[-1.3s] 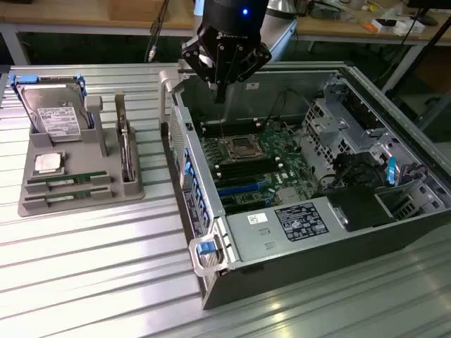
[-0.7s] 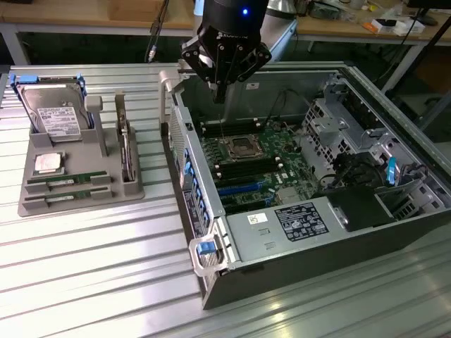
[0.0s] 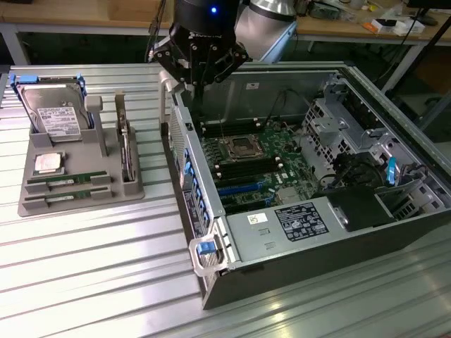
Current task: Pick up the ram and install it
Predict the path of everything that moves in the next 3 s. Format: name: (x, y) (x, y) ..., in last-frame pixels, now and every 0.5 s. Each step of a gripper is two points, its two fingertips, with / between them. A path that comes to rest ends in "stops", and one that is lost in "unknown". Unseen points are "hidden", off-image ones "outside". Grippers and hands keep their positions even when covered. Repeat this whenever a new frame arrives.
gripper: (196, 101)/(196, 101) (165, 103)/(164, 103) (144, 104)/(144, 104) (124, 106)/(124, 106) (96, 107)/(96, 107) (75, 109)/(74, 109) (39, 111)/(39, 111)

